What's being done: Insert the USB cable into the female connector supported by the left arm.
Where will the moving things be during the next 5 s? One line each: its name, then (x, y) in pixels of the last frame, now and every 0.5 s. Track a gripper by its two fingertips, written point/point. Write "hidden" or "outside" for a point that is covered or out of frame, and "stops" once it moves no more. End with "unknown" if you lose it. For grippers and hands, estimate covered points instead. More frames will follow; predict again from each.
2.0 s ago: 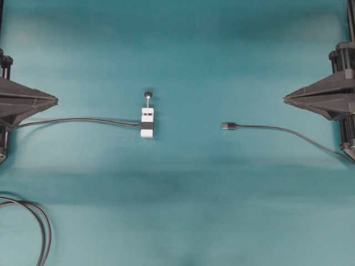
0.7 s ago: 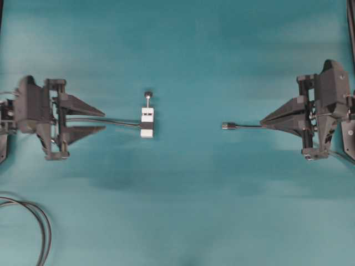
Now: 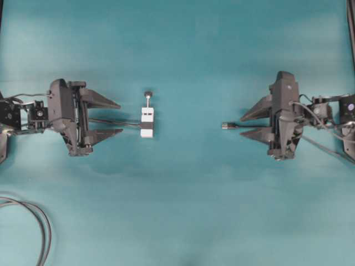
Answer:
black USB cable plug: (229, 126) (229, 126) (229, 126) (229, 126) (227, 125) (222, 124) (218, 124) (213, 123) (197, 127) (180, 130) hidden
robot's left gripper: (123, 103)/(125, 132) (129, 100)/(132, 129) (130, 100)/(133, 130) (129, 100)/(132, 130) (129, 102)/(132, 131) (130, 102)/(133, 132) (131, 106)/(133, 133) (134, 106)/(136, 133) (139, 106)/(141, 133) (139, 107)/(142, 133) (142, 109)/(143, 131)
robot's right gripper: (241, 134)/(242, 113) (237, 132)/(238, 112) (236, 127)/(238, 108) (233, 129)/(235, 110) (235, 135)/(236, 123) (234, 135)/(234, 125) (232, 133)/(232, 123) (218, 128)/(217, 117) (207, 129)/(206, 118) (182, 135)/(182, 124) (170, 135)/(170, 124)

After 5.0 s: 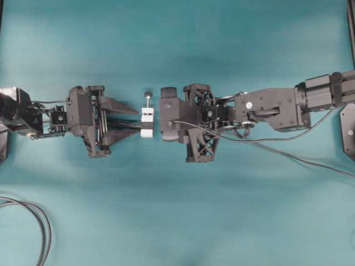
robot's left gripper: (142, 109)/(143, 131) (143, 113)/(144, 135) (143, 114)/(144, 136) (143, 114)/(144, 136) (143, 114)/(144, 136) (143, 114)/(144, 136) (143, 114)/(144, 136) (143, 114)/(144, 136) (144, 115)/(145, 137) stops
robot's right gripper: (170, 135)/(170, 124) (166, 134)/(165, 124) (165, 129)/(165, 119) (161, 130)/(161, 120) (160, 132)/(160, 121) (162, 132)/(163, 122) (161, 133)/(161, 123) (160, 131)/(160, 121) (159, 131)/(158, 121) (157, 130)/(156, 120) (154, 129)/(153, 119)

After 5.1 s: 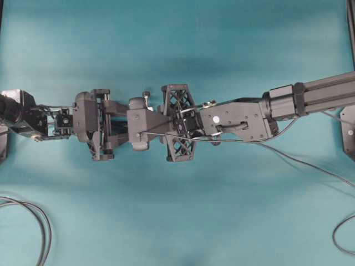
robot's left gripper: (147, 116)/(147, 138) (148, 118)/(148, 140) (149, 118)/(149, 142) (149, 118)/(149, 149) (123, 119)/(122, 150) (108, 107)/(107, 142) (77, 101)/(75, 138) (47, 101)/(43, 140) (51, 109)/(47, 145) (52, 112)/(49, 147) (52, 113)/(49, 147)
robot's right gripper: (154, 130)/(153, 120) (152, 132)/(150, 122) (153, 132)/(152, 122) (157, 145)/(154, 119) (190, 139)/(188, 114) (228, 135)/(225, 107) (286, 125)/(284, 96) (306, 119)/(305, 90) (303, 124)/(303, 96) stops

